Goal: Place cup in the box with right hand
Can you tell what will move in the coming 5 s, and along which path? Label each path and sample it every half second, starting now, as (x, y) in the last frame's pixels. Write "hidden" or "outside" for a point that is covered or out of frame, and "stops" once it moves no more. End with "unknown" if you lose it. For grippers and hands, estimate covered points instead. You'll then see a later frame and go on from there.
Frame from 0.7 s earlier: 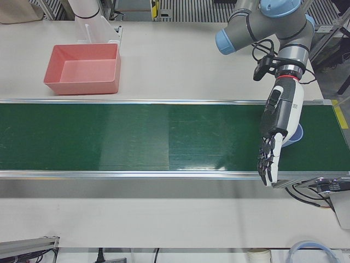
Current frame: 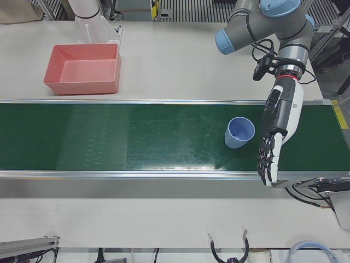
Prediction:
blue plastic cup: (240, 132) (209, 132) (178, 131) (146, 131) (115, 131) (83, 131) (52, 131) (28, 133) (5, 135) hidden hidden

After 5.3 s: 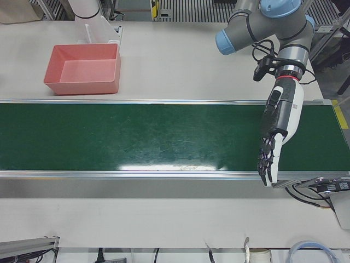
blue plastic cup: hidden hidden hidden hidden hidden hidden (41, 32) (60, 44) (84, 57) (106, 70) (108, 70)

